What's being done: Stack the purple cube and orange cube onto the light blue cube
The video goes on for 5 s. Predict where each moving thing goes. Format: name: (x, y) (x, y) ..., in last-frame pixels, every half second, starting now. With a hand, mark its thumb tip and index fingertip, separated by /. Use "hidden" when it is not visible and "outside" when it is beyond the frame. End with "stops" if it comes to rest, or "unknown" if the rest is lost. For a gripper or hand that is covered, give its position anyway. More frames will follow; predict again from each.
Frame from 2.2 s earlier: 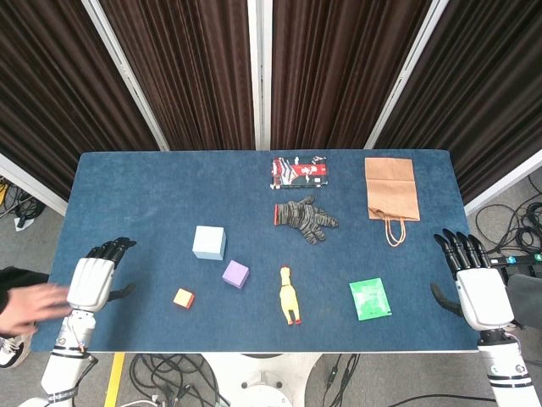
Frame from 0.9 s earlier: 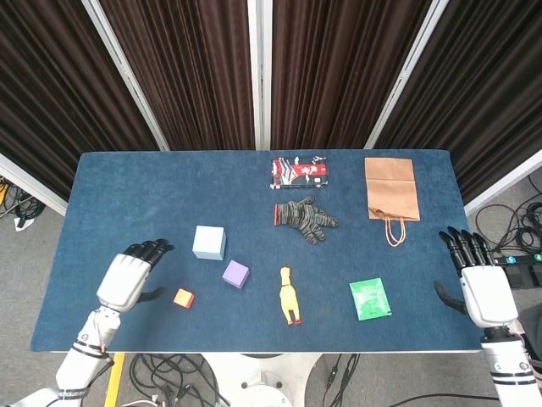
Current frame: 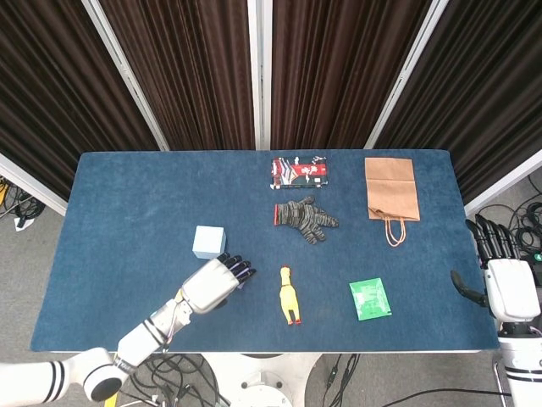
purple cube: (235, 274) (235, 274) (235, 275) (233, 274) (216, 265) (200, 241) (210, 239) (210, 238) stops
left robot hand: (226, 301)/(256, 271) (232, 292)/(262, 268) (231, 287)/(261, 267) (228, 287)/(258, 265) (213, 278)/(239, 252) (201, 254)/(223, 224) (213, 249)/(235, 222) (213, 248)/(234, 221) (212, 247)/(233, 221) (213, 246)/(232, 219) (209, 249)/(230, 218)
right robot hand: (452, 271)/(467, 220) (448, 274)/(460, 223) (450, 273)/(462, 222) (450, 273)/(463, 222) (448, 275)/(460, 224) (446, 275)/(457, 224) stops

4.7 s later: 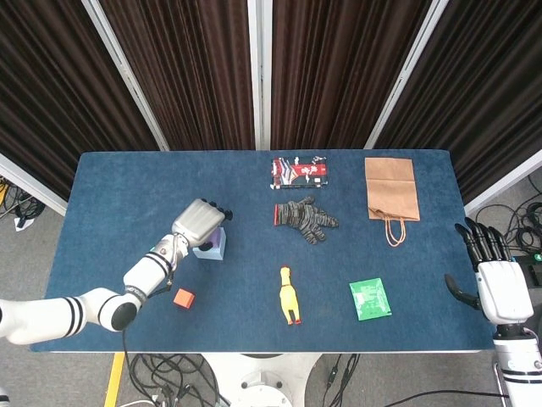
orange cube: (184, 298) (184, 298) (184, 298) (184, 298) (184, 298) (184, 298) (184, 298) (182, 298) (152, 273) (157, 226) (199, 227)
left robot hand: (213, 245)/(231, 217) (207, 252)/(229, 218) (145, 268)/(158, 235) (161, 302)/(180, 275) (178, 311)/(200, 289) (181, 309)/(201, 288) (180, 309)/(201, 287) (180, 308)/(198, 287) (152, 283)/(164, 260) (158, 236)/(168, 212) (200, 237)/(212, 211)

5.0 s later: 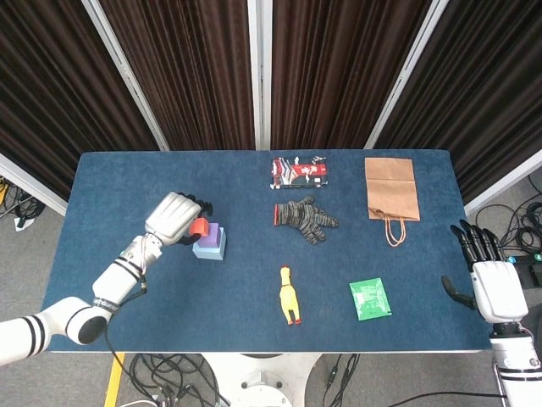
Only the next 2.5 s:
left robot hand: (200, 237)/(212, 211) (206, 238)/(218, 214) (209, 239)/(222, 216) (202, 243)/(221, 209) (175, 251)/(196, 203) (147, 257)/(159, 204)

